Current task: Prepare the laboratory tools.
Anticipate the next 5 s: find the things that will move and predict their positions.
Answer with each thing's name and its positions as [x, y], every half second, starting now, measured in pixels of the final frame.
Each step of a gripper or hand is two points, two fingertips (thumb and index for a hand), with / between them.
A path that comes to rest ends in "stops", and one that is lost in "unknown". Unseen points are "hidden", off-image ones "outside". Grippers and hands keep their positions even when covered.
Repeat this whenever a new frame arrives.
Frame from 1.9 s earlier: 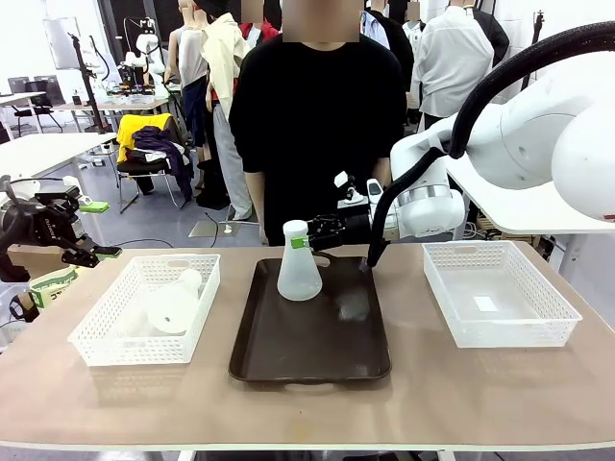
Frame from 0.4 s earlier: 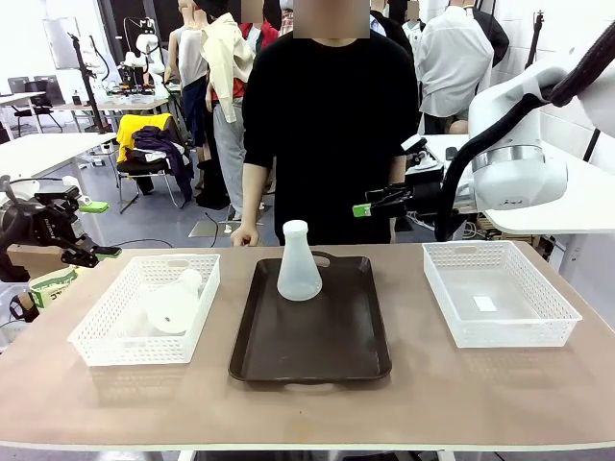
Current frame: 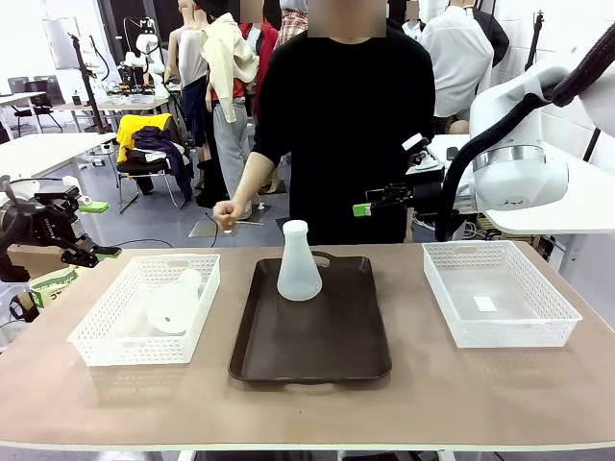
hand on the left: [229, 222]/[217, 219] [221, 225]/[193, 240] [219, 223]/[189, 240] [219, 224]/[190, 241] [218, 225]/[190, 243] [220, 225]/[193, 243] [223, 226]/[196, 243] [227, 226]/[201, 243] [232, 226]/[206, 243] [242, 226]/[219, 238] [268, 225]/[257, 222]
robot's left gripper: [107, 211]/[120, 252] [107, 211]/[120, 252] [107, 211]/[120, 252] [107, 208]/[120, 249] [127, 189]/[128, 223] [170, 231]/[144, 243] [188, 260]/[154, 264] [192, 275]/[156, 275] [199, 278]/[163, 278] [203, 280]/[166, 281] [203, 285]/[172, 287]

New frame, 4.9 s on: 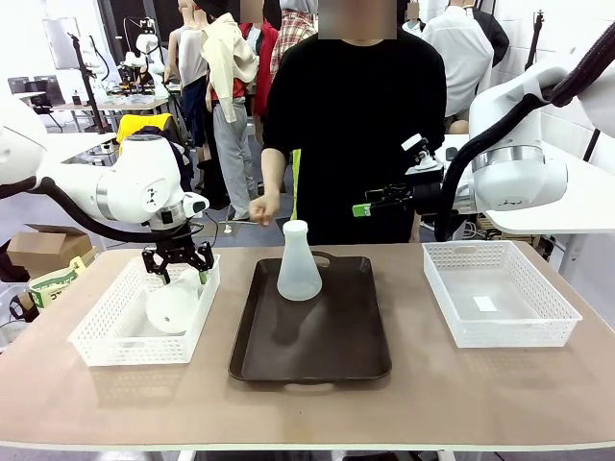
translucent white conical flask: [175, 302] [173, 303] [171, 305] [171, 305] [171, 305] [170, 305] [165, 302] [159, 299] [152, 290] [135, 272] [128, 260]
hand on the left: [266, 223]/[255, 219] [276, 235]/[267, 236] [285, 248]/[279, 253] [285, 247]/[278, 253] [284, 247]/[278, 253] [285, 248]/[279, 253] [285, 248]/[279, 253] [286, 248]/[280, 253] [286, 248]/[281, 254] [289, 248]/[283, 254] outside
hand on the right: [411, 244]/[415, 250] [409, 244]/[413, 250] [407, 244]/[411, 250] [407, 244]/[411, 250] [407, 244]/[411, 250] [407, 244]/[411, 250] [406, 244]/[410, 250] [404, 243]/[409, 250] [402, 242]/[406, 249] [390, 227]/[388, 236] [379, 197]/[372, 202]
robot's left gripper: [204, 283]/[170, 285] [199, 288]/[178, 289] [197, 288]/[177, 290] [198, 288]/[177, 290] [198, 288]/[177, 290] [198, 288]/[177, 290] [198, 288]/[177, 290] [191, 290]/[170, 291] [181, 276]/[160, 277] [169, 256]/[147, 257] [164, 244]/[142, 245]

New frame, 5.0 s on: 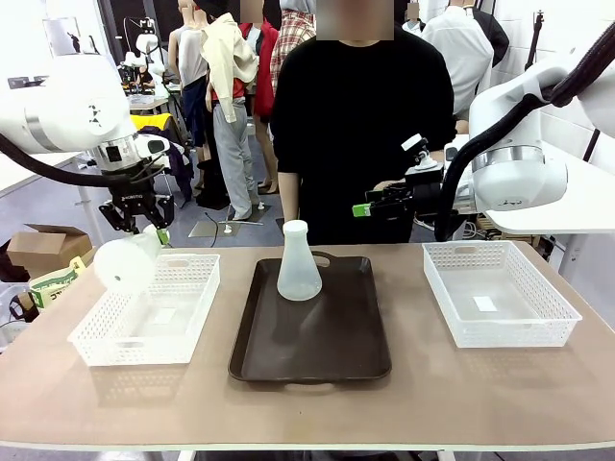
translucent white conical flask: [128, 260] [128, 261] [131, 259] [149, 241] [168, 205] [173, 194] [196, 202] [236, 218] [252, 221] [257, 231] [302, 292]
hand on the right: [379, 197]/[372, 202] [363, 223]/[356, 239] [350, 245]/[344, 270] [350, 247]/[343, 275] [350, 245]/[344, 273] [349, 244]/[343, 273] [350, 245]/[345, 274] [352, 246]/[348, 275] [357, 245]/[350, 271] [364, 227]/[354, 239] [402, 241]/[410, 248]
robot's left gripper: [164, 244]/[142, 245] [165, 245]/[143, 246] [165, 245]/[143, 246] [188, 217]/[169, 222] [209, 158]/[203, 164] [196, 165]/[199, 172] [206, 170]/[211, 175] [253, 185]/[261, 177] [252, 190]/[260, 179] [259, 200]/[266, 189] [310, 269]/[313, 253]

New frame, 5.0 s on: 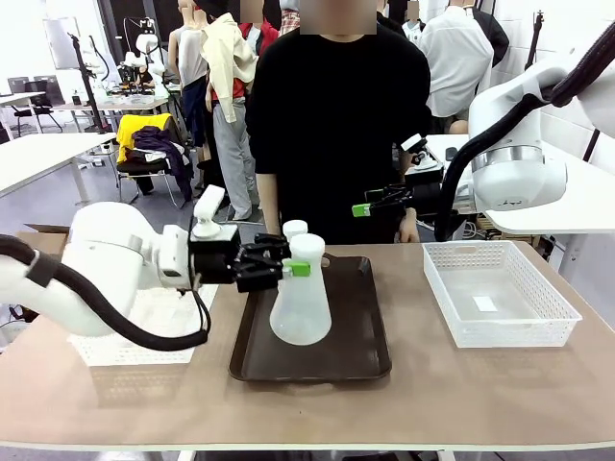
translucent white conical flask: [302, 292] [306, 294] [309, 300] stops
robot's left gripper: [310, 269]/[313, 253] [314, 269]/[314, 253] [321, 282]/[319, 268] [321, 282]/[319, 268] [310, 283]/[306, 262] [304, 286]/[301, 266] stops

